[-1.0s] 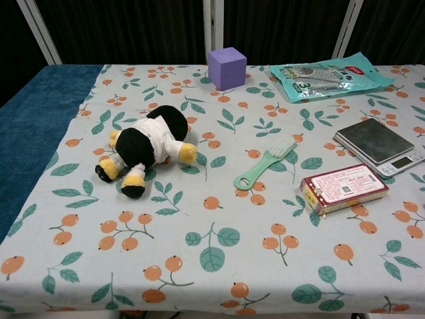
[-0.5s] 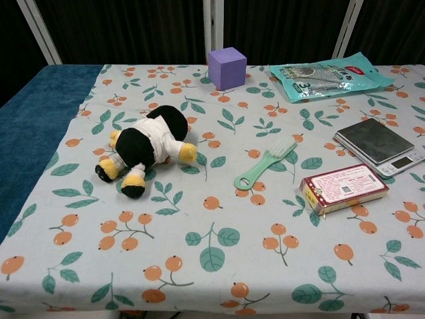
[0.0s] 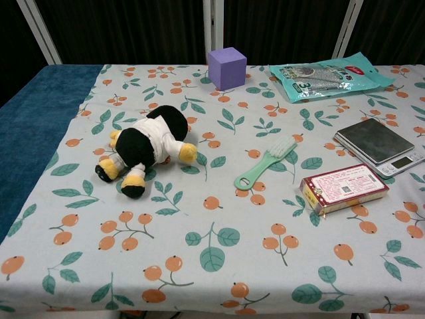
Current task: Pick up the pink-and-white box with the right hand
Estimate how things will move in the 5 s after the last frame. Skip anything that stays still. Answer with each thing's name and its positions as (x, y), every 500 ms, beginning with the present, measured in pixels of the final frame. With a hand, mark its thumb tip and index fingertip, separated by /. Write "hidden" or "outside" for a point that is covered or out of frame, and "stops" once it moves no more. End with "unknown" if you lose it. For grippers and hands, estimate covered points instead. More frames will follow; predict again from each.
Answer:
pink-and-white box: (344, 189) (344, 189) (344, 189) (344, 189) (344, 189) (344, 189) (343, 189) (363, 155) (392, 128) (380, 133) (380, 133)
right robot hand: outside (424, 194)/(392, 167) (424, 195)/(386, 169) (424, 199)/(385, 171) (400, 204)/(354, 148) (369, 214)/(314, 143) (343, 211)/(301, 165) (352, 177)/(326, 135) (382, 146)/(362, 110) (376, 146)/(350, 88) outside

